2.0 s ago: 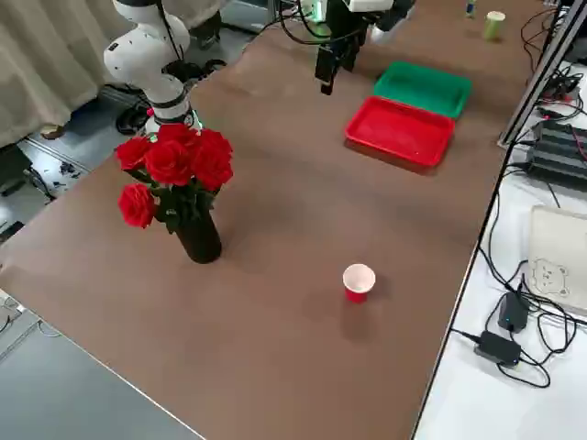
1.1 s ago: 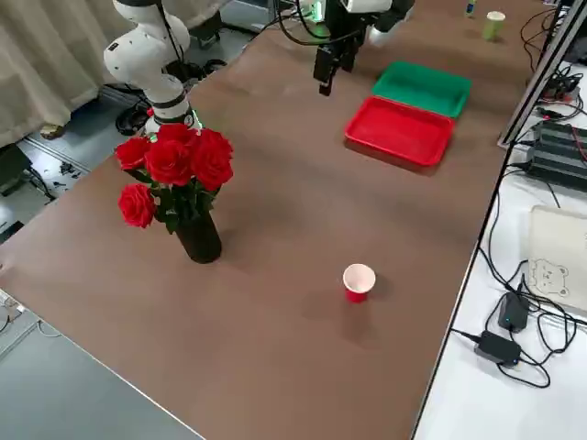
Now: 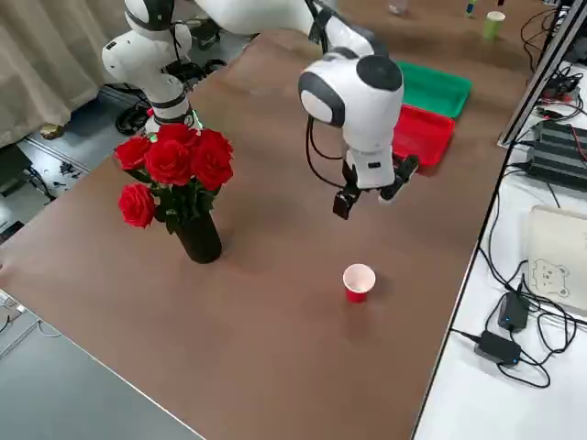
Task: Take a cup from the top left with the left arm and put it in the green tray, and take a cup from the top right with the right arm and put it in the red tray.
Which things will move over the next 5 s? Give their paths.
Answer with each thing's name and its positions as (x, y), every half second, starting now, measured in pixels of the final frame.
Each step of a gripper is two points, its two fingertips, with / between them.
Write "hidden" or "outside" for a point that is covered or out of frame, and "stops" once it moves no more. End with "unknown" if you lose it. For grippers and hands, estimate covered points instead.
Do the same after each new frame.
red paper cup: (359, 283) (359, 283) (359, 283) (359, 283) (359, 283) (360, 268) (363, 231) (367, 195) (379, 162) (391, 130) (400, 106)
green paper cup: (493, 26) (493, 26) (493, 26) (493, 21) (493, 15) (481, 19) (451, 35) (427, 50) (424, 60) (421, 69) (419, 77)
robot's left gripper: (500, 2)/outside (498, 14)/(500, 5) (491, 24)/(494, 17) (491, 21)/(491, 21) (497, 12)/(497, 12) (483, 13)/(483, 13) (464, 27)/(464, 26) (423, 53)/(423, 53) (423, 71)/(423, 71) (420, 79)/(420, 77) (432, 73)/(430, 63)
robot's right gripper: (344, 215)/(364, 190) (357, 239)/(373, 213) (363, 263)/(376, 236) (365, 273)/(376, 247) (365, 280)/(375, 258) (363, 275)/(366, 269) (355, 256)/(356, 255) (373, 182)/(374, 181) (391, 127)/(391, 126) (407, 85)/(407, 85) (405, 101)/(406, 100)

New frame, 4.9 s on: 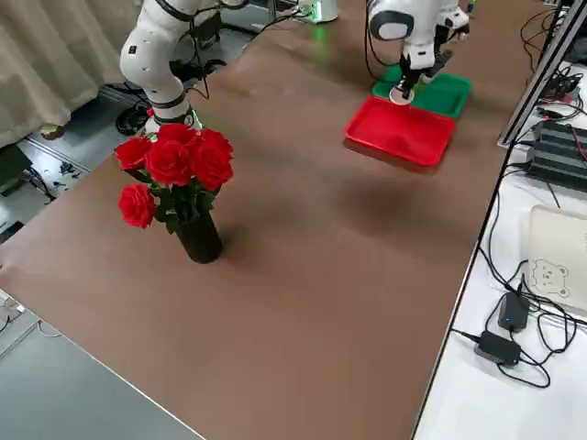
red paper cup: (401, 104) (399, 114) stops
robot's left gripper: (429, 76)/(428, 68) (455, 46)/(448, 37) (480, 14)/(472, 6) outside outside outside outside outside stops
robot's right gripper: (406, 97)/(407, 97) (404, 109)/(404, 109) (401, 114)/(402, 113) (398, 118)/(403, 112) (395, 118)/(405, 106) (394, 106)/(405, 94) (387, 99)/(400, 88) (388, 81)/(408, 69) (374, 89)/(402, 75) (344, 96)/(370, 77) (343, 93)/(366, 72)

